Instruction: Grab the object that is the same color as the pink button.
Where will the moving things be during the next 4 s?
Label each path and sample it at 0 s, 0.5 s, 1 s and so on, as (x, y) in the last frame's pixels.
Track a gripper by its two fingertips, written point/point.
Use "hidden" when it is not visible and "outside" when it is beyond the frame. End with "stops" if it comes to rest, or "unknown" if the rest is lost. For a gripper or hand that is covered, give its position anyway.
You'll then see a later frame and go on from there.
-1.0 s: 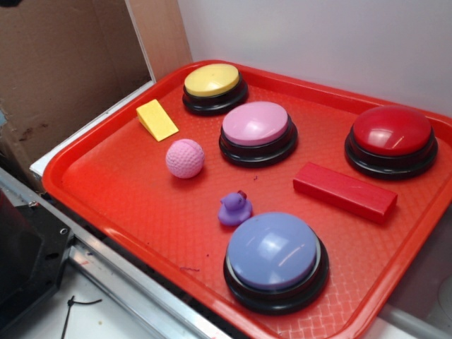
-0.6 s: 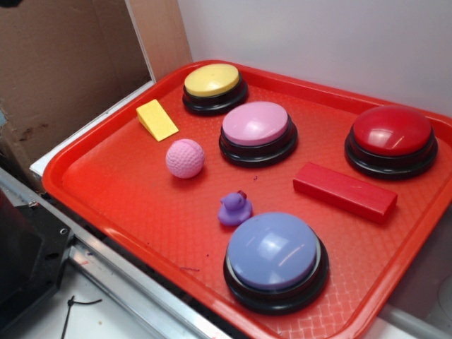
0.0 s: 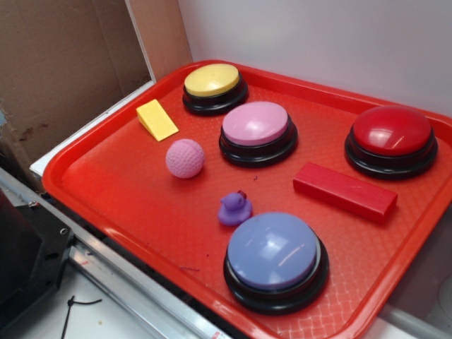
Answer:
pink golf ball: (185, 158) (185, 158) (185, 158) (185, 158) (185, 158) (185, 158) (182, 159) (173, 123) (172, 77)
robot's right gripper: outside outside/(173, 11) (147, 53)/(186, 74) (138, 98)/(172, 124) (162, 124)/(196, 154) (170, 142)/(203, 173) (167, 151)/(192, 172) (166, 118)/(185, 133) (128, 11)/(151, 20)

